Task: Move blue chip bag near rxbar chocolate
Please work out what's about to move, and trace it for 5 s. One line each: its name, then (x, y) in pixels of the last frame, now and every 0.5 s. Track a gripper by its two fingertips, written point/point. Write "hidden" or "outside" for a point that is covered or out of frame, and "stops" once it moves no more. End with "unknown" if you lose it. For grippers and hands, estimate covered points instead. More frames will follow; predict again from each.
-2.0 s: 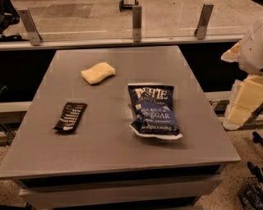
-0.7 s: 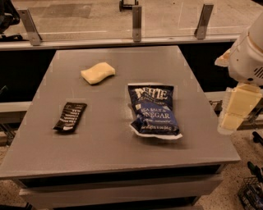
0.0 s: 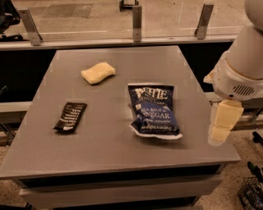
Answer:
blue chip bag: (153, 111) (153, 111) (153, 111) (153, 111) (153, 111) (153, 111) (151, 111) (148, 111) stops
robot gripper with yellow fingers: (214, 143)/(205, 80) (206, 140)/(199, 100) (198, 129)/(195, 120) (192, 126)/(190, 119) (186, 124)/(184, 117) (181, 122)/(179, 116) (176, 123)/(175, 116) (171, 124)/(169, 118) (164, 125)/(163, 118) (163, 125)/(161, 118) (168, 116)/(167, 110)

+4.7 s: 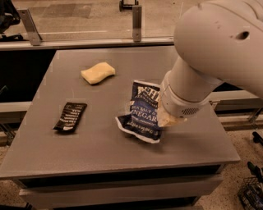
robot gripper with yellow fingers: (162, 125)/(160, 119) (172, 111)/(170, 105) (181, 98)/(179, 92) (191, 89)/(189, 83) (195, 93)/(193, 87) (192, 101)/(191, 95) (189, 108)/(187, 102) (184, 116)/(183, 110) (177, 125)/(175, 118) (171, 129)/(169, 122) (164, 132)/(162, 126)

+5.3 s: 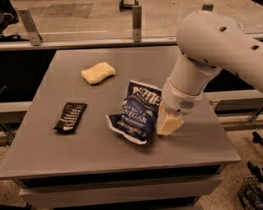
blue chip bag: (139, 112) (134, 111) (132, 112) (133, 112) (134, 112) (134, 112) (134, 112) (134, 112) (134, 112) (133, 113) (132, 113)
robot gripper with yellow fingers: (162, 133)/(160, 127) (151, 135)/(149, 128) (143, 136)/(141, 129) (151, 124)/(148, 117) (159, 112)/(156, 105) (168, 98)/(165, 91) (179, 79)/(177, 73) (178, 83)/(176, 77) (175, 94)/(173, 88) (172, 106)/(170, 100) (171, 116)/(168, 110)

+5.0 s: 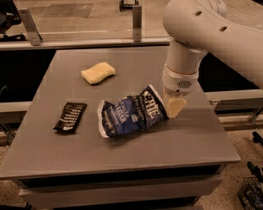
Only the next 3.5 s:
blue chip bag: (132, 113) (127, 114) (121, 114) (114, 115) (108, 115) stops
robot gripper with yellow fingers: (171, 116)/(168, 110) (167, 120)/(164, 114) (160, 124)/(158, 117) (153, 127)/(151, 120) (145, 130)/(144, 123) (156, 118)/(154, 111) (171, 102)/(169, 96) (187, 89)/(185, 83)

